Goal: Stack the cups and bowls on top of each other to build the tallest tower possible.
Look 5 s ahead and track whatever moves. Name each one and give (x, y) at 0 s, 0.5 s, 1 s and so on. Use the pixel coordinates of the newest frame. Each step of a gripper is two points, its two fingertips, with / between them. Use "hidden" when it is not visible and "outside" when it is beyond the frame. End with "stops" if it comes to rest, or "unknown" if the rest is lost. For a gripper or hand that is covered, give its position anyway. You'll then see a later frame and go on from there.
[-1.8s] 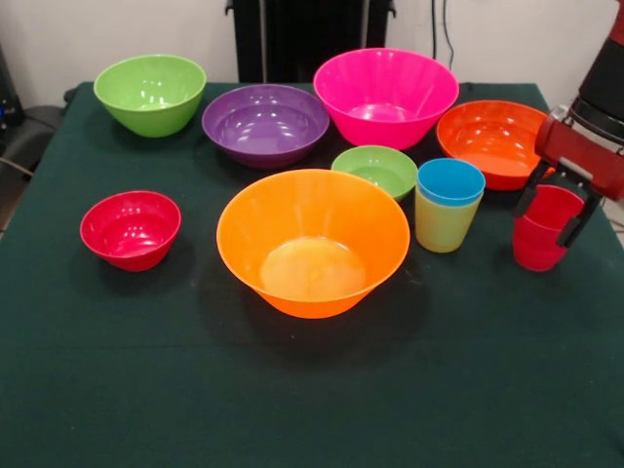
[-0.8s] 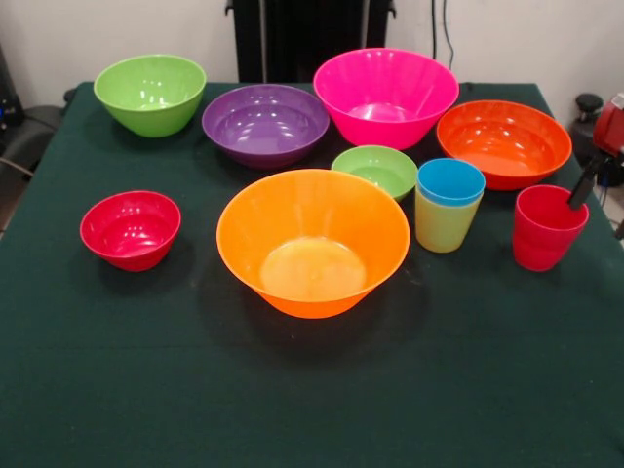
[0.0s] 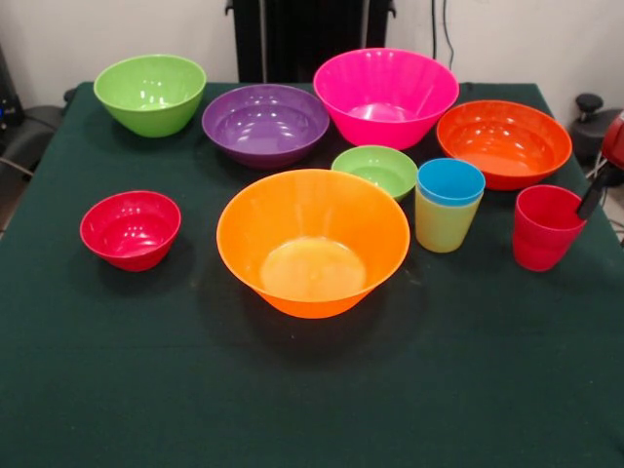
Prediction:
red plastic cup: (548, 227) (548, 227) (548, 227) (548, 227) (548, 227) (548, 227) (548, 227) (548, 227) (553, 230) (564, 231) (572, 209)
gripper: outside/(590, 221) (622, 243)/(588, 221) (616, 244)/(582, 221) (591, 243)/(560, 221) (574, 248)/(543, 226) (567, 252)/(538, 230) (584, 248)/(554, 227) (593, 248)/(562, 227) (576, 243)/(576, 243) (587, 245)/(587, 245) (594, 229)/(594, 229)

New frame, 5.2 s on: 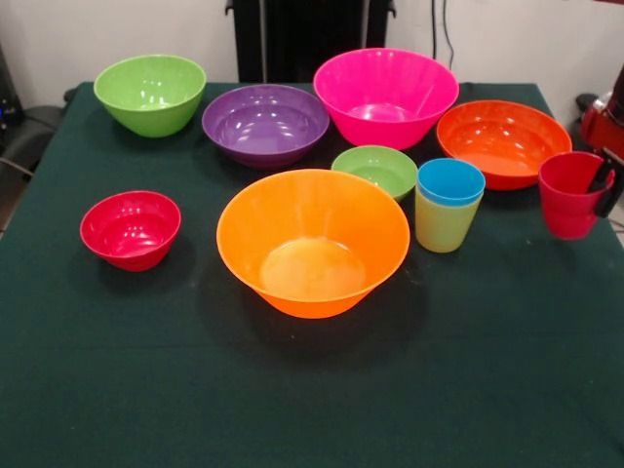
red plastic cup: (574, 194) (565, 175) (551, 166) (558, 125) (565, 90) (535, 74) (502, 87) (491, 93) (487, 103) (487, 109) (483, 117)
gripper: (596, 213)/(596, 213) (585, 195)/(585, 195) (574, 185)/(574, 185) (583, 145)/(583, 145) (592, 101)/(592, 101) (562, 86)/(562, 86) (528, 97)/(528, 97) (516, 101)/(516, 101) (512, 112)/(512, 112) (513, 116)/(513, 116) (509, 123)/(509, 123)

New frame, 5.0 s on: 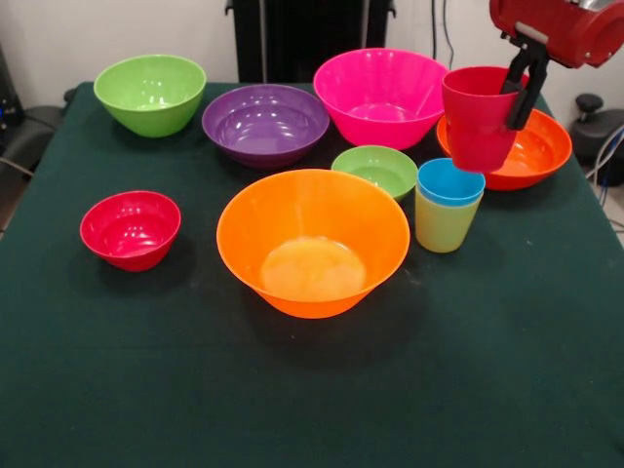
red plastic cup: (483, 117) (480, 117) (470, 119) (460, 123) (443, 131) (435, 136) (443, 138) (448, 138) (453, 138) (459, 137) (460, 139)
gripper: (509, 123)/(509, 123) (506, 123)/(506, 123) (494, 126)/(494, 126) (485, 128)/(485, 128) (466, 138)/(466, 138) (457, 142)/(457, 142) (467, 145)/(467, 145) (474, 146)/(474, 146) (476, 145)/(476, 145) (484, 145)/(484, 145) (486, 146)/(486, 146)

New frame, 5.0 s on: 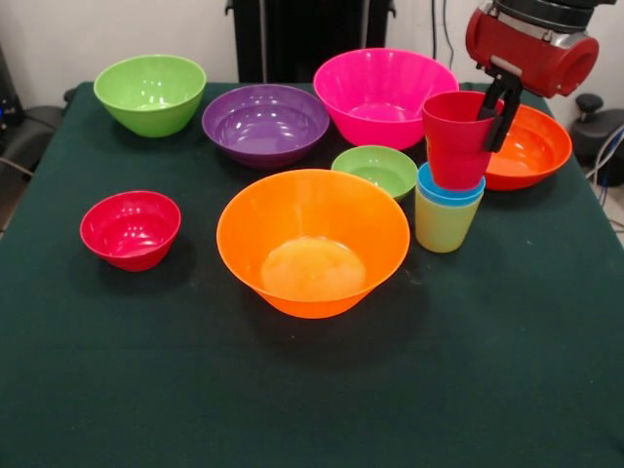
red plastic cup: (460, 139) (461, 145) (462, 149) (457, 147) (449, 143) (448, 142) (450, 143) (451, 144) (451, 144) (451, 143) (450, 154)
gripper: (486, 146)/(486, 146) (487, 150)/(487, 150) (490, 154)/(490, 154) (485, 153)/(485, 153) (473, 150)/(473, 150) stops

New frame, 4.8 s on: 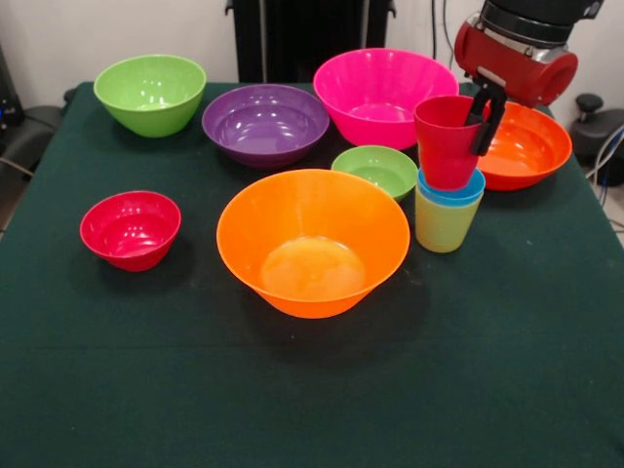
red plastic cup: (450, 141) (450, 172) (450, 190) stops
gripper: (473, 149)/(473, 149) (488, 167)/(459, 145) (488, 167)/(459, 146) (489, 166)/(460, 145) (495, 153)/(465, 132) (526, 130)/(491, 109) (533, 152)/(495, 133) (530, 167)/(491, 150) (516, 171)/(479, 153) (507, 177)/(471, 159) (503, 182)/(468, 163)

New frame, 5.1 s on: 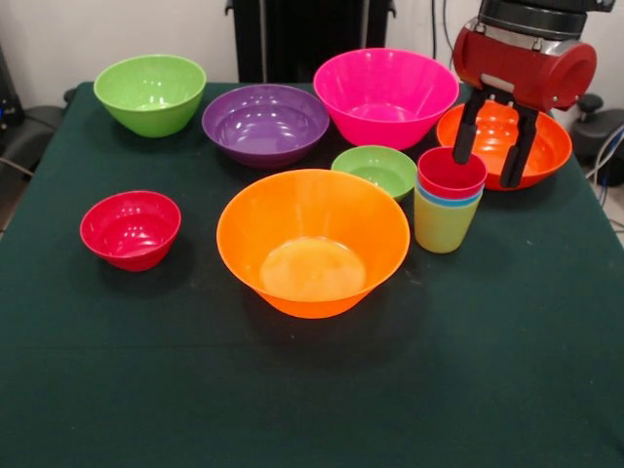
gripper: (503, 182)/(468, 164) (490, 198)/(454, 180) (462, 209)/(427, 190) (470, 218)/(434, 200) (480, 234)/(442, 217) (464, 252)/(427, 234) (446, 266)/(410, 248) (432, 283)/(398, 265) (417, 292)/(384, 275) (378, 271)/(346, 255) (336, 245)/(303, 230)

